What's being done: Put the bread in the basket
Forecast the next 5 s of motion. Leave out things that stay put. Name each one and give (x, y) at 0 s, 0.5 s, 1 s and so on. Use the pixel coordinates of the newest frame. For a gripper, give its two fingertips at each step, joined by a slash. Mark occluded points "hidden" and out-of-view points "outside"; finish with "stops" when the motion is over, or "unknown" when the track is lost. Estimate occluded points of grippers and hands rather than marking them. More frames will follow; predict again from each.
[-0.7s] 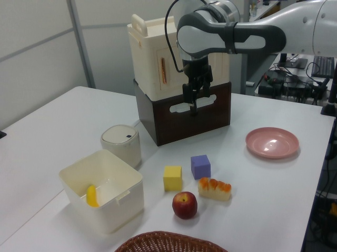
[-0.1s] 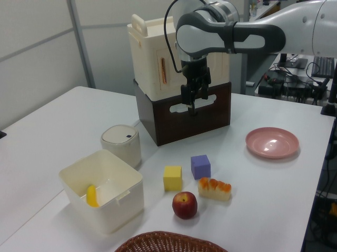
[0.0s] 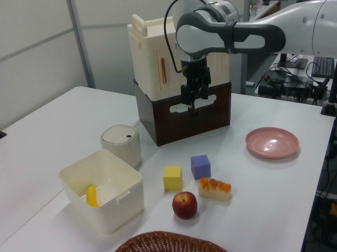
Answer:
gripper: (205, 99)/(193, 112) (205, 100)/(193, 113) (205, 101)/(193, 114) (204, 102)/(192, 114) (217, 111)/(206, 123) (224, 139)/(214, 152) (225, 162)/(216, 176) (221, 171)/(211, 186) (219, 172)/(209, 187) (218, 177)/(212, 186) (216, 181)/(215, 183)

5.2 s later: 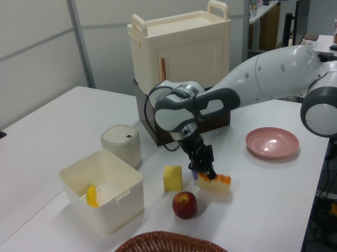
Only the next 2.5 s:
bread loaf with orange top: (214, 183) (210, 162) (198, 172) (196, 233) (193, 251) (193, 251)
gripper: (214, 178)/(214, 179) (211, 155)/(210, 156) (196, 158)/(195, 159) (186, 194)/(182, 202) (184, 142)/(171, 162) (207, 102)/(194, 115)

